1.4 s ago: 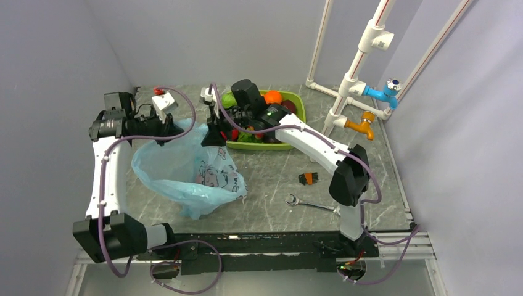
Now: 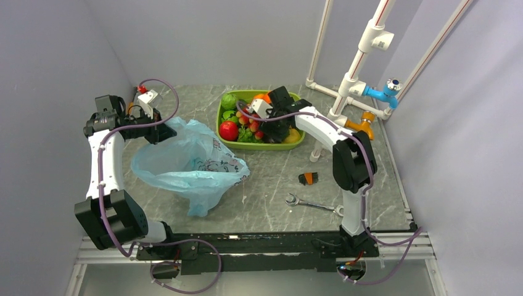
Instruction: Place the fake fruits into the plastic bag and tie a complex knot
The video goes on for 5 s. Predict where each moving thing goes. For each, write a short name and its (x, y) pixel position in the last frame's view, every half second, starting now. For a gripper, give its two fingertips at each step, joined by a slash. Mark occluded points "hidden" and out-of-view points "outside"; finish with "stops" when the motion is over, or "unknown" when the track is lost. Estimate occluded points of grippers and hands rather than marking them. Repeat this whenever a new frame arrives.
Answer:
robot's right gripper: (274, 138)/(280, 125) (251, 119)/(258, 105) (185, 156)/(185, 138) (186, 173)/(186, 148) (210, 108)/(219, 84) (244, 104)/(258, 91) (225, 102)/(240, 91) (221, 107)/(235, 95) (225, 110)/(238, 98) (227, 110)/(236, 100) (226, 92)/(234, 77)

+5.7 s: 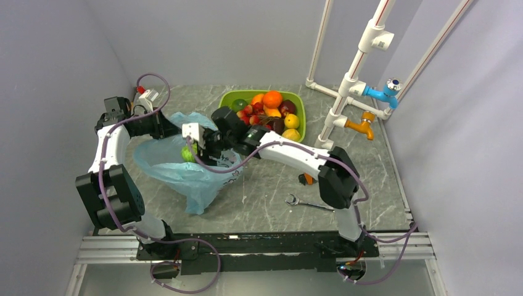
light green bumpy fake fruit: (190, 153) hidden hidden (196, 170) (194, 172) (193, 172) (193, 172) (195, 172) (198, 172) hidden hidden
round fake orange: (273, 99) (273, 99) (273, 99) hidden (273, 99) (273, 99) (271, 96) (257, 87) (202, 119) (208, 163) (218, 168)
robot's right gripper: (195, 164)/(194, 146) (201, 181)/(197, 160) (186, 156)/(186, 128) (211, 99)/(223, 75) (264, 100)/(280, 87) (265, 111)/(280, 97) (270, 108)/(279, 99) (263, 90)/(273, 80) (206, 132)/(207, 115) (210, 180)/(206, 165) (209, 180)/(204, 156)

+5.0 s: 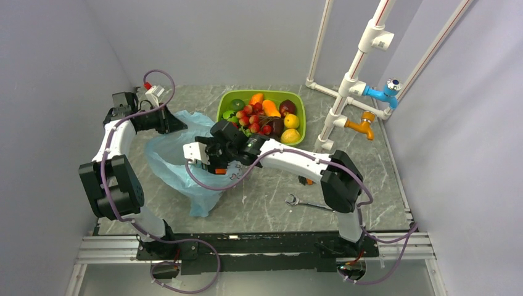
bunch of red fake lychees: (254, 122) (254, 122) (254, 122) (254, 122) (254, 120) (250, 111) (214, 127) (191, 146) (202, 157) (213, 168) (212, 168)
robot's right gripper: (206, 177)/(202, 153) (204, 120)/(212, 93) (258, 110)/(270, 95) (261, 123)/(270, 110) (266, 124)/(267, 122) (266, 101)/(267, 101) (226, 92)/(227, 91) (208, 157)/(208, 156) (213, 173)/(209, 154) (217, 132)/(218, 108) (209, 190)/(200, 165)

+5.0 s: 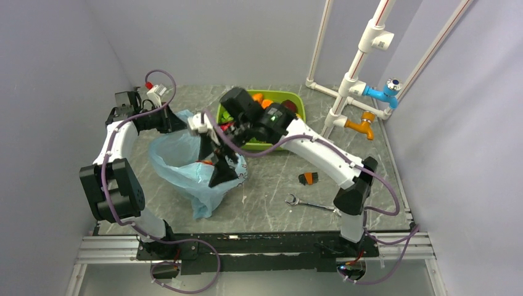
light blue plastic bag: (198, 163) (205, 165) (236, 174) (242, 180) (242, 182) (242, 181) (243, 179) (245, 177) (243, 175) (235, 173) (239, 173)
round fake orange: (209, 166) hidden hidden (239, 183) (239, 183) (239, 183) (239, 180) (239, 178) (235, 177) (223, 176) (226, 177)
bunch of red fake lychees: (212, 168) hidden hidden (242, 190) (242, 189) hidden hidden hidden hidden (235, 174) (235, 175)
robot's left gripper: (189, 126)/(189, 126) (187, 128)/(187, 128) (177, 149)/(190, 161) (201, 125)/(207, 149) (255, 144)/(251, 166) (250, 153)/(250, 153) (256, 137)/(256, 137) (211, 123)/(217, 147) (222, 138)/(222, 138) (209, 143)/(209, 143) (180, 108)/(191, 130)
robot's right gripper: (209, 186)/(200, 161) (213, 165)/(213, 165) (250, 132)/(250, 132) (248, 154)/(247, 144) (250, 157)/(250, 145) (265, 161)/(271, 129) (247, 147)/(254, 131) (253, 148)/(253, 148) (253, 148)/(253, 147) (248, 140)/(248, 140) (249, 149)/(249, 149)

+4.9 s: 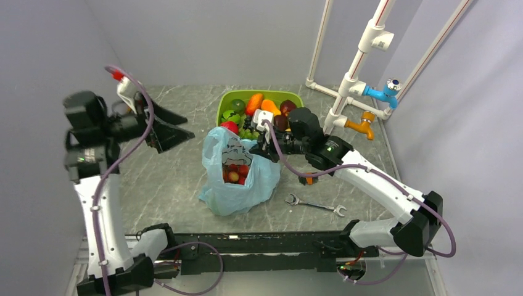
light blue plastic bag: (239, 173) (239, 173) (236, 175) (230, 172) (224, 171) (223, 179) (220, 180) (218, 177) (217, 175) stops
round fake orange: (226, 177) (222, 177) (221, 177) (220, 178) hidden hidden hidden (208, 174) hidden hidden hidden
bunch of red fake lychees: (235, 175) (235, 175) (234, 175) (232, 172) (228, 165) hidden hidden (218, 174) hidden hidden hidden
robot's left gripper: (187, 120)/(194, 134) (210, 118)/(215, 150) (216, 128)/(218, 151) (206, 114)/(206, 114) (182, 141)/(182, 141) (178, 169)/(178, 169) (175, 161)/(175, 161) (179, 117)/(192, 138) (228, 129)/(232, 146) (228, 130)/(228, 130) (225, 127)/(225, 127)
robot's right gripper: (250, 150)/(250, 150) (249, 147)/(249, 147) (250, 148)/(250, 148) (253, 140)/(253, 140) (265, 155)/(265, 155) (259, 172)/(259, 172) (255, 165)/(255, 165) (241, 149)/(241, 149) (228, 148)/(228, 147) (226, 145)/(244, 127) (226, 141)/(232, 138)

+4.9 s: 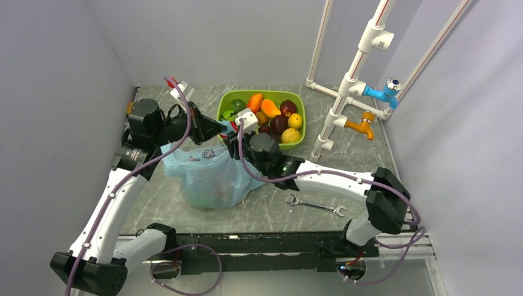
robot's left gripper: (226, 126)/(226, 126) (216, 131)/(216, 131) (180, 111)/(195, 115) (164, 138)/(184, 134) (184, 147)/(191, 142) (191, 141)/(191, 141) (196, 151)/(196, 151) (195, 144)/(195, 144) (195, 147)/(195, 147) (193, 135)/(200, 154) (203, 154)/(203, 154)
robot's right gripper: (225, 138)/(232, 134) (232, 157)/(232, 157) (237, 160)/(237, 160) (241, 162)/(242, 161) (241, 161)/(242, 161) (236, 155)/(236, 155) (230, 164)/(246, 145) (200, 159)/(214, 135) (198, 161)/(199, 160) (201, 167)/(201, 167) (198, 174)/(205, 157)

